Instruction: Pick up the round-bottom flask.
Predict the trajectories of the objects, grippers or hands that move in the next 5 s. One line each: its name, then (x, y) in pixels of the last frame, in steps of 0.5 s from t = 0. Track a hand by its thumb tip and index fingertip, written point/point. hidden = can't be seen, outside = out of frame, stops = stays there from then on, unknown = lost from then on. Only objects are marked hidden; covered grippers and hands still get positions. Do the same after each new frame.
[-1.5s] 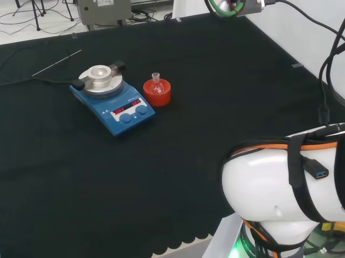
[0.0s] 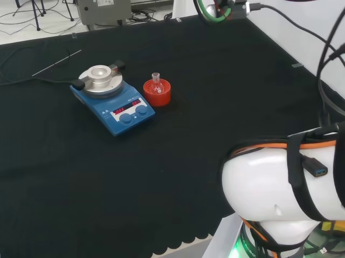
white robot hand: outside outside (161, 27)/(168, 10) (160, 33)/(167, 18) (158, 49)/(163, 36) (156, 62)/(161, 48) (156, 68)/(161, 53) (156, 73)/(161, 57) (157, 77)/(161, 61) (155, 79)/(159, 65) (156, 81)/(159, 68)

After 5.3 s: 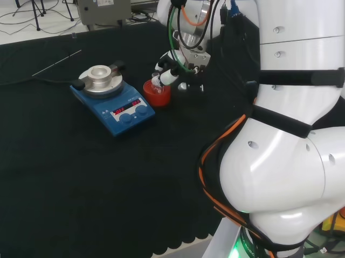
white robot hand: (154, 82)/(157, 69) (153, 82)/(157, 71) (152, 83)/(156, 73) (152, 81)/(157, 73) (154, 79)/(157, 72) (151, 78)/(153, 68) (149, 82)/(151, 70) (148, 85)/(150, 73) (145, 88)/(147, 76) (142, 88)/(144, 78) (138, 89)/(141, 80)

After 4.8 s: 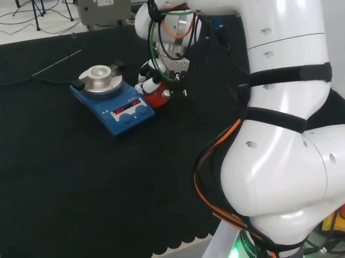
glass round-bottom flask: (151, 89) (153, 88) (155, 88) (157, 88) stops
white robot hand: (137, 89)/(141, 80) (140, 88)/(142, 81) (142, 88)/(144, 82) (143, 87)/(146, 78) (144, 85)/(147, 71) (145, 83)/(148, 64) (149, 87)/(153, 70) (154, 90)/(158, 75) (155, 88)/(159, 75) (154, 87)/(158, 75) (154, 86)/(158, 76)

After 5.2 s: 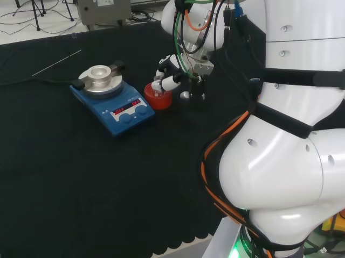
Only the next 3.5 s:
glass round-bottom flask: (158, 88) (158, 88) (157, 88) (158, 85) (159, 82) (160, 80) (162, 76) (161, 71)
white robot hand: (154, 85)/(158, 76) (154, 85)/(158, 76) (153, 85)/(158, 77) (154, 83)/(158, 75) (155, 81)/(158, 72) (156, 79)/(159, 69) (158, 75)/(162, 66) (158, 69)/(162, 59)

